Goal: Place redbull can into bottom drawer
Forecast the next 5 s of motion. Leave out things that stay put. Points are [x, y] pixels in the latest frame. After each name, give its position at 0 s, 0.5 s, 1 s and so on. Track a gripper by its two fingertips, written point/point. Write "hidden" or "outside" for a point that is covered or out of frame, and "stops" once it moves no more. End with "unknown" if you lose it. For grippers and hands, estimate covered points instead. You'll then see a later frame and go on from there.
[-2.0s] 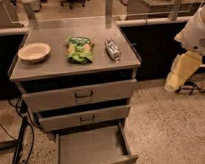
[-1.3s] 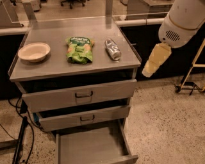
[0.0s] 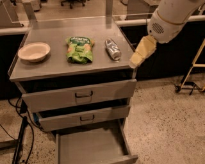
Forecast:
robot gripper with yellow fingers: [132, 66]/[165, 40] [125, 61]/[160, 39] [117, 57]/[154, 39] [110, 55]/[147, 39] [103, 53]/[139, 40] [100, 52]/[136, 40] [98, 51]/[133, 39] [99, 51]/[133, 40] [100, 52]/[133, 41] stops

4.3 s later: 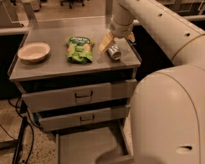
silver Red Bull can: [113, 49] [113, 49] [113, 49] [113, 49] [113, 49] [113, 49] [113, 49] [112, 49] [112, 49] [113, 48] [113, 44]
robot gripper with yellow fingers: [100, 52]/[133, 41] [100, 51]/[133, 42] [101, 50]/[133, 43] [98, 49]/[131, 41] [97, 51]/[129, 42] [95, 53]/[127, 45] [101, 56]/[121, 49] [104, 55]/[119, 49] [107, 54]/[118, 49] [107, 53]/[118, 48] [108, 49]/[119, 43]

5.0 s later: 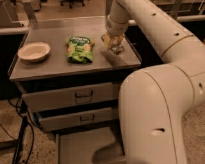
silver Red Bull can: [113, 44] [113, 43] [112, 43] [114, 50] [113, 66] [112, 69] [111, 77] [108, 93] [107, 98] [106, 104] [104, 111]
robot gripper with yellow fingers: [108, 49]/[119, 43] [108, 48]/[119, 42] [107, 48]/[118, 42] [109, 56]/[120, 49] [107, 73]/[119, 65] [106, 76]/[117, 68] [105, 84]/[116, 76] [102, 99]/[114, 91] [101, 105]/[112, 97] [100, 111]/[111, 103] [98, 117]/[109, 110]

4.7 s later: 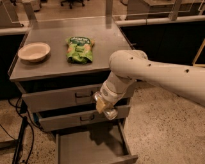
silver Red Bull can: [105, 106] [103, 114] [101, 122] [98, 126] [96, 130] [94, 136] [95, 142] [97, 147] [97, 150] [97, 151] [96, 152]
robot gripper with yellow fingers: [99, 112]/[110, 105] [97, 119]/[108, 113] [95, 127]/[105, 121] [93, 131]/[103, 125] [91, 135]/[101, 130] [88, 141]/[98, 136] [90, 145]/[100, 142] [92, 149]/[102, 147] [92, 151]/[102, 150] [92, 152]/[102, 152] [91, 153]/[101, 153]

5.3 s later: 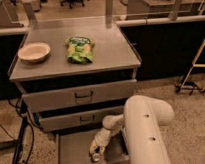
silver Red Bull can: [96, 152] [95, 150] [94, 148] [94, 148] [95, 148] [95, 148] [95, 147] [95, 148] [94, 149] stops
robot gripper with yellow fingers: [91, 153]/[101, 154] [90, 151]/[99, 152] [89, 149]/[98, 150] [90, 149]/[99, 151] [90, 148]/[99, 150] [90, 148]/[99, 150] [90, 147]/[99, 150] [90, 147]/[99, 150] [90, 148]/[99, 152] [90, 150]/[98, 153] [90, 150]/[98, 153]

